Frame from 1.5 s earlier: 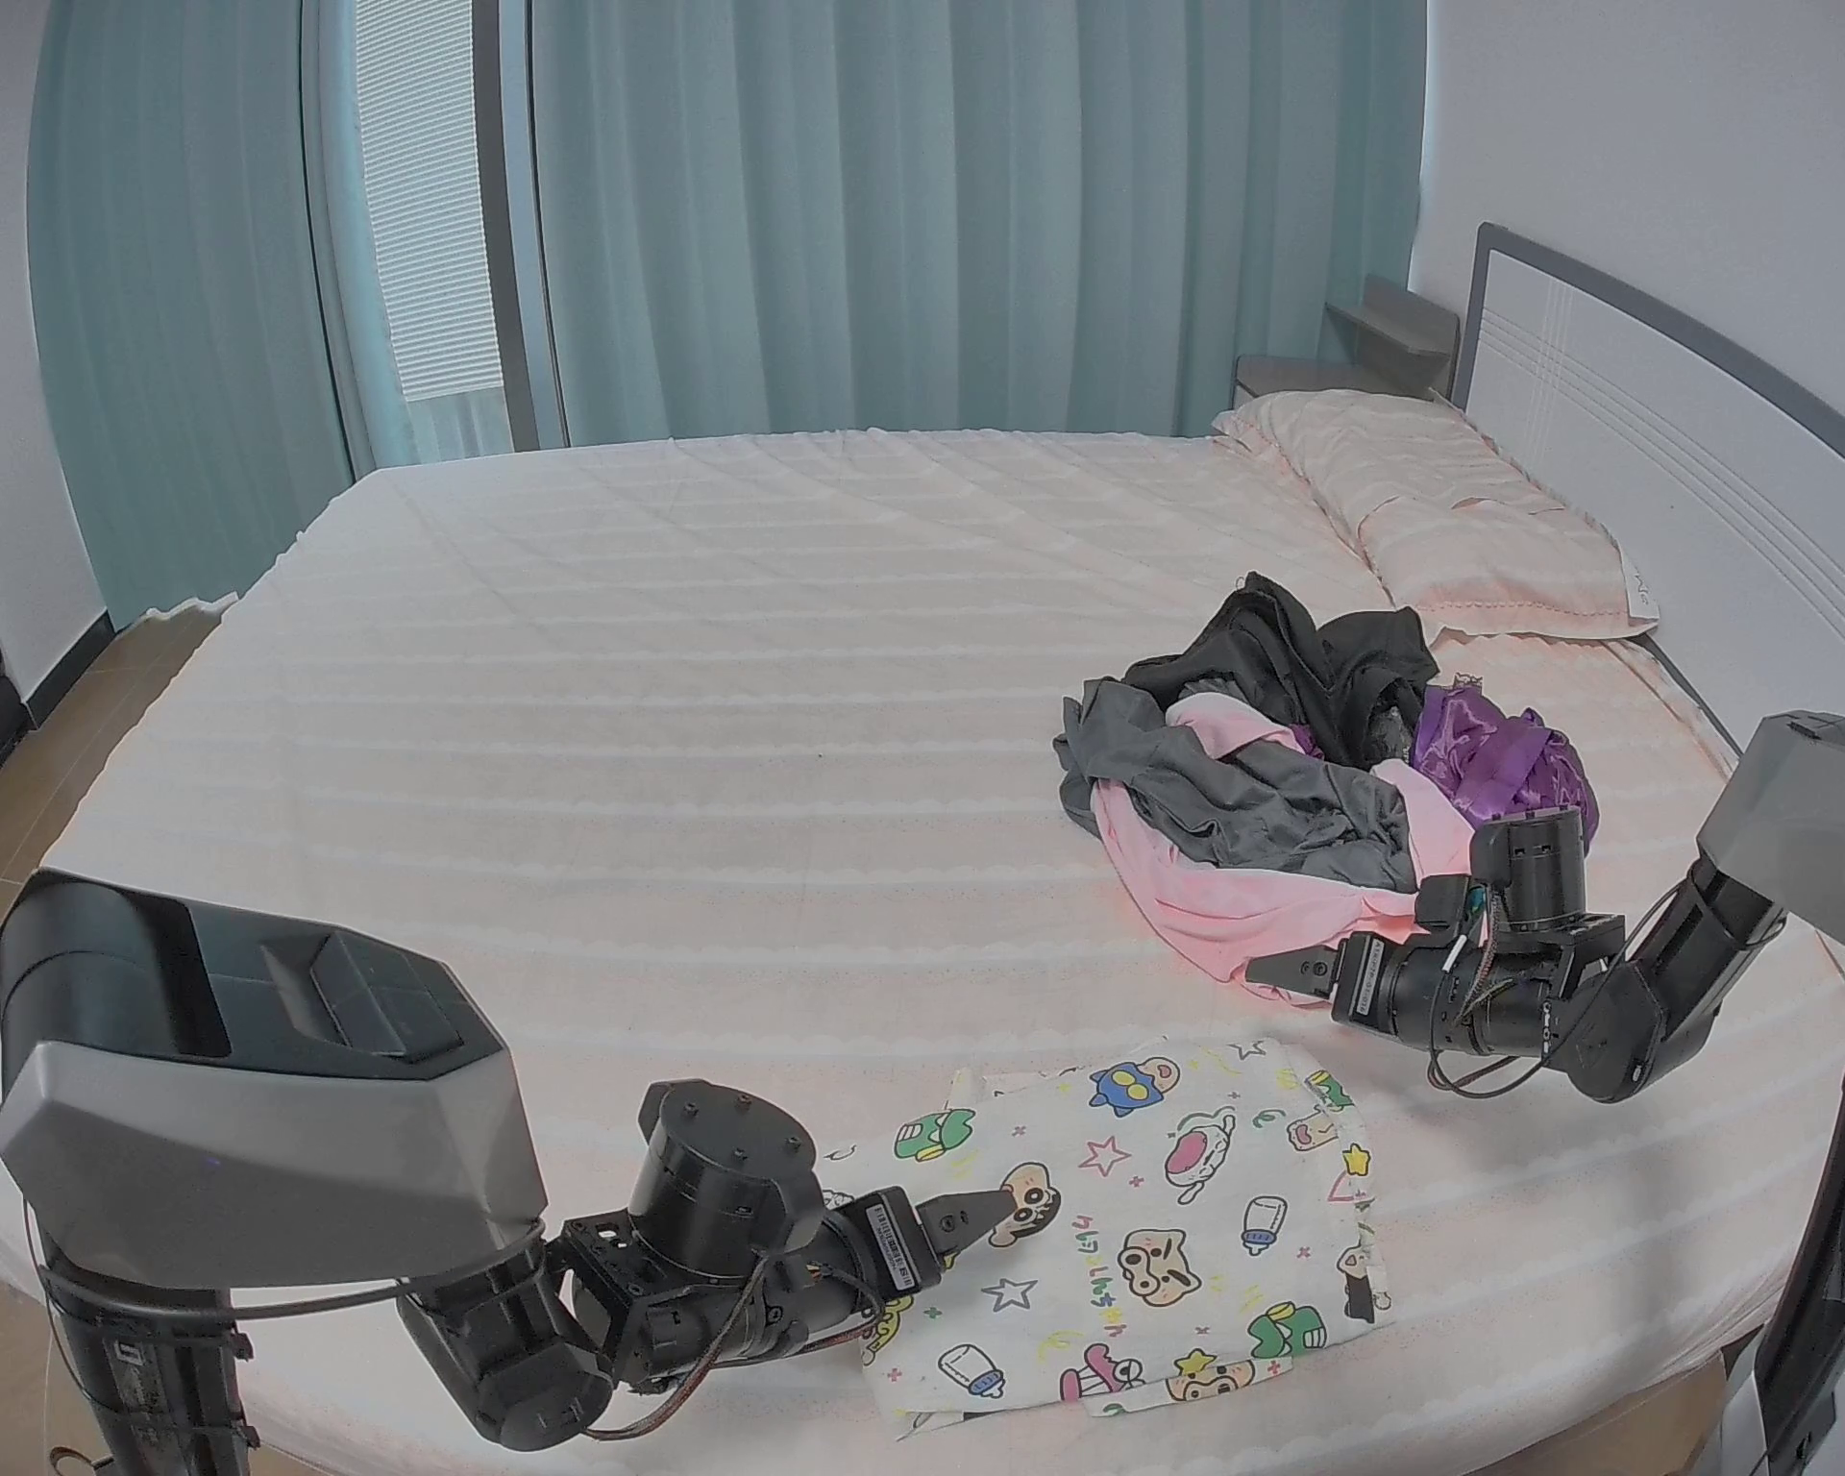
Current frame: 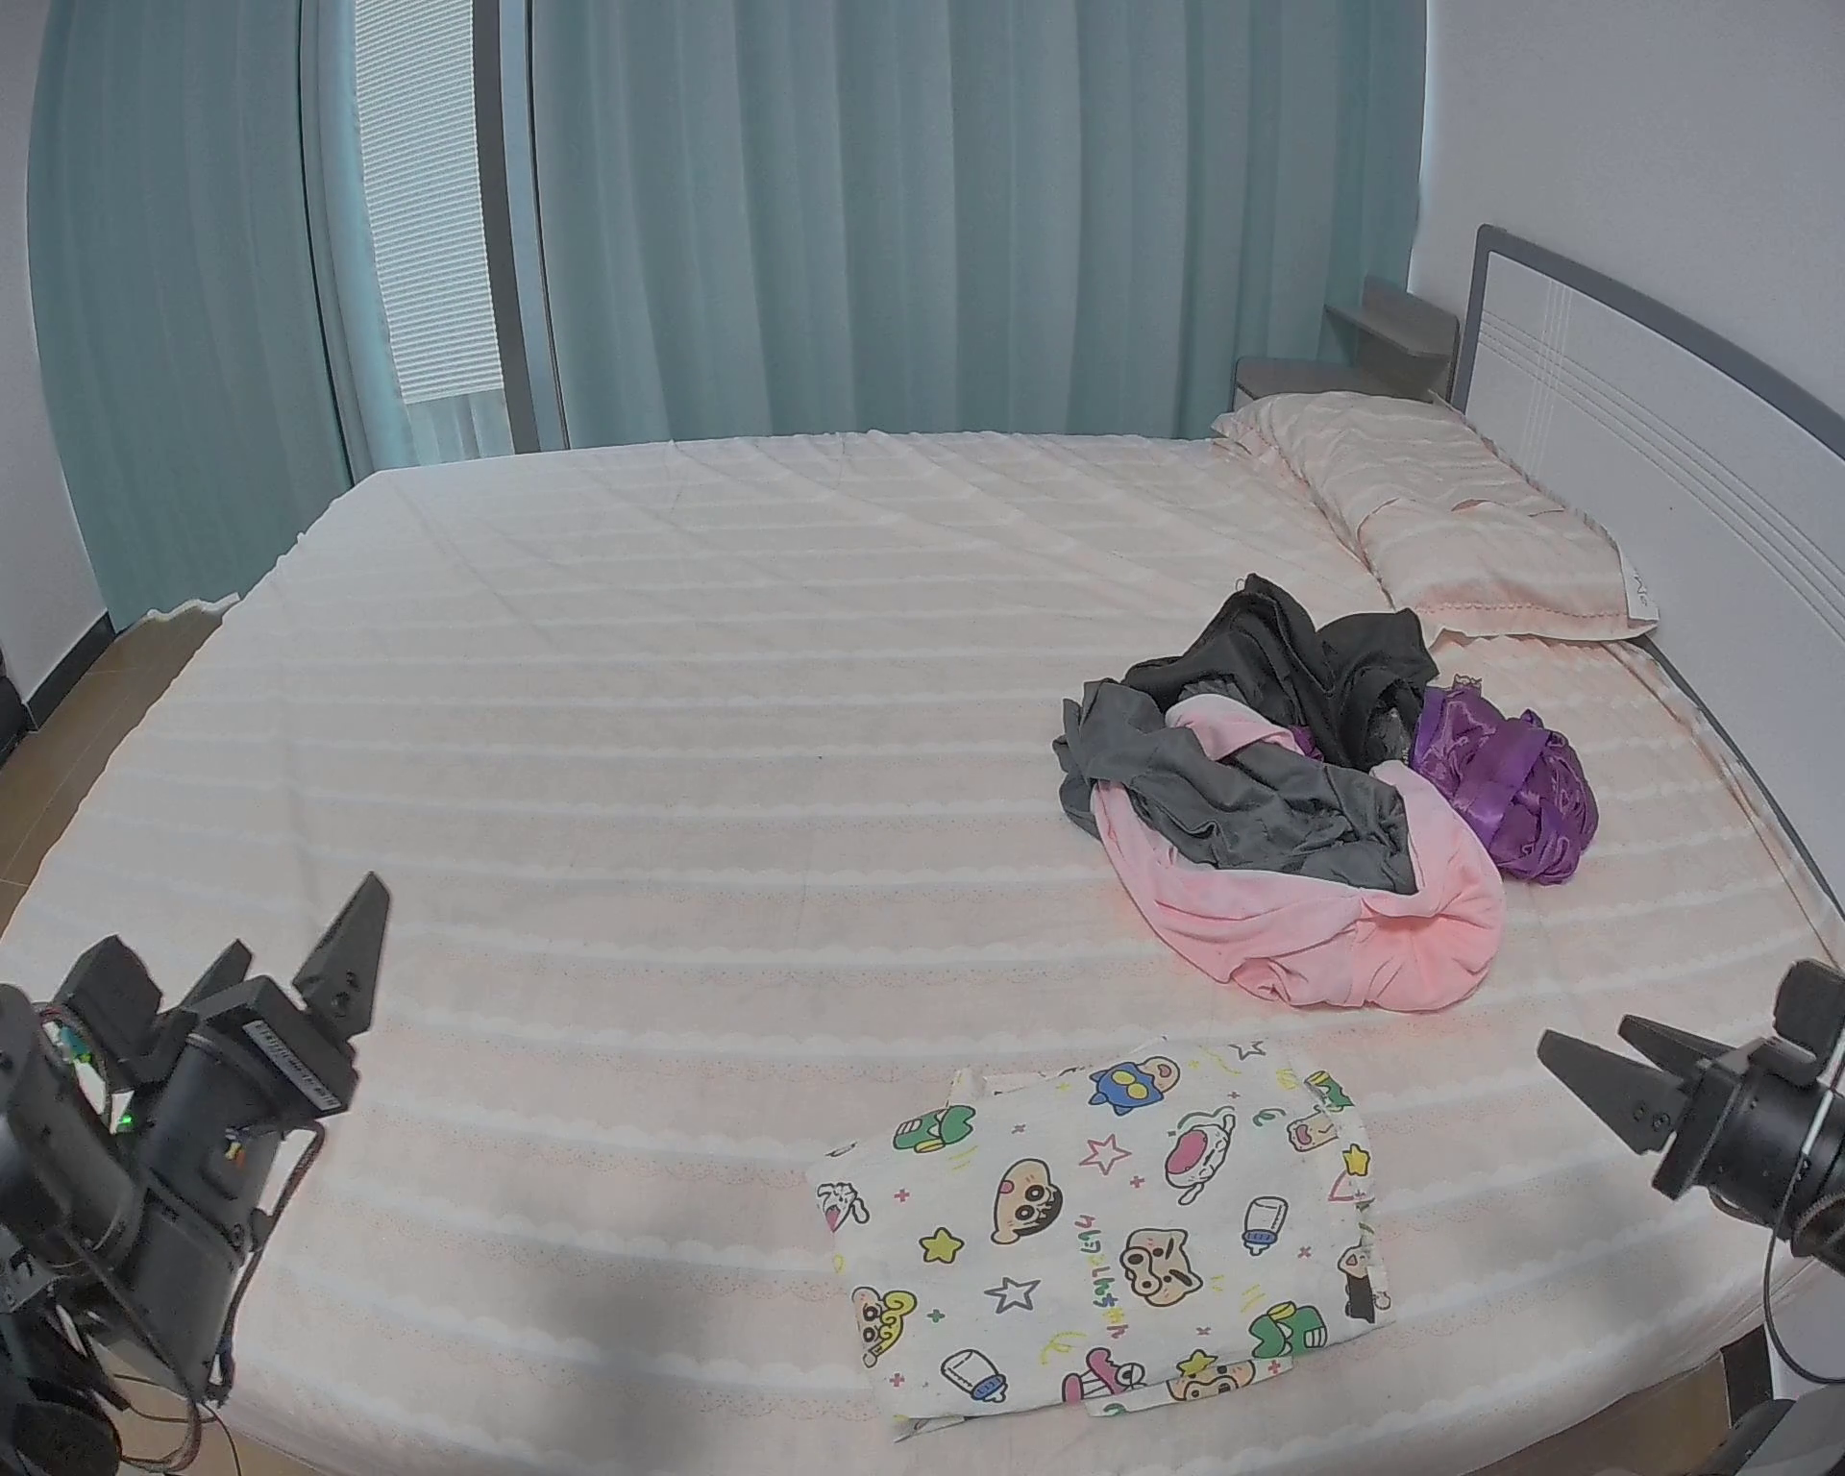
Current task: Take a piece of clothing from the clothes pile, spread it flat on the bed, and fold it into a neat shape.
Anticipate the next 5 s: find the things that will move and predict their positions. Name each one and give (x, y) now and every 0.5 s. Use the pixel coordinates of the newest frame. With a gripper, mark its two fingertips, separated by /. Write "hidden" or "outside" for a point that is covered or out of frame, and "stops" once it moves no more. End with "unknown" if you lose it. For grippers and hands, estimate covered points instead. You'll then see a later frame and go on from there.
robot's left gripper: (237, 954)/(368, 891) (8, 1000)/(109, 946) outside outside/(99, 1214) (25, 1197)/(150, 1244) outside/(118, 1228) (64, 1207)/(193, 1278) (28, 1216)/(138, 1239) (69, 1223)/(195, 1280) stops
robot's right gripper: (1552, 1041)/(1628, 1028) (1656, 1204)/(1751, 1160) (1765, 1202)/outside (1726, 1249)/(1825, 1179) stops

